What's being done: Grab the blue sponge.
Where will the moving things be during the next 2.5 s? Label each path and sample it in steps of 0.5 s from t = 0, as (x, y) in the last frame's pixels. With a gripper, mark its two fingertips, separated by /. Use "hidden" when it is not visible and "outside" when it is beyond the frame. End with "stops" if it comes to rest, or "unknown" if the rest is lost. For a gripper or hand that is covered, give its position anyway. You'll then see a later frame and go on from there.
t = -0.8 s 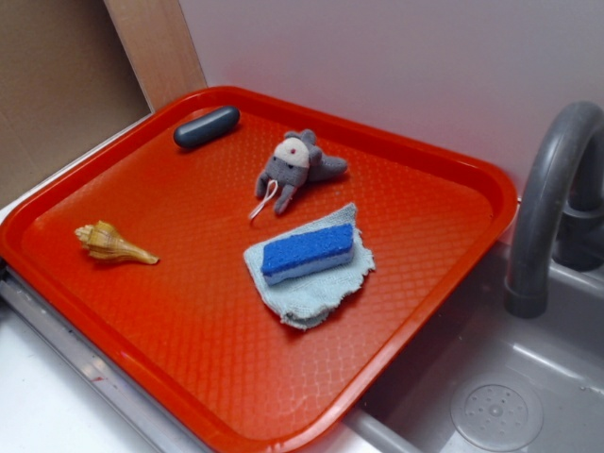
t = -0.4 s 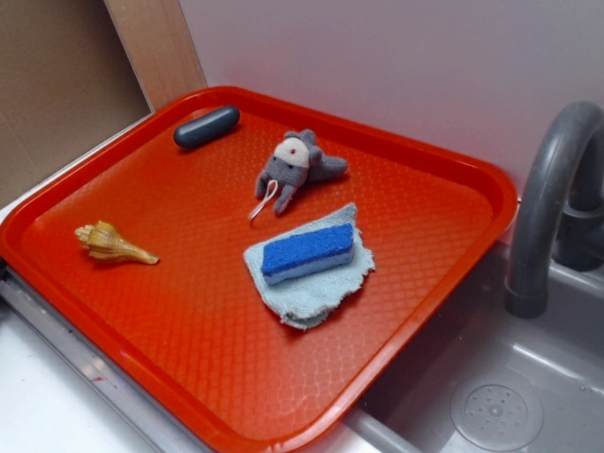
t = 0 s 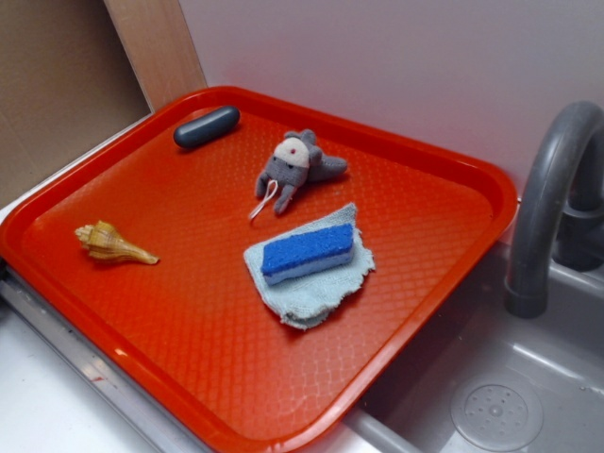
robot's right gripper: outside (99, 53)/(111, 84) (267, 138)/(287, 185) (294, 207)/(312, 264) (294, 249)/(311, 305) (296, 259)/(310, 297)

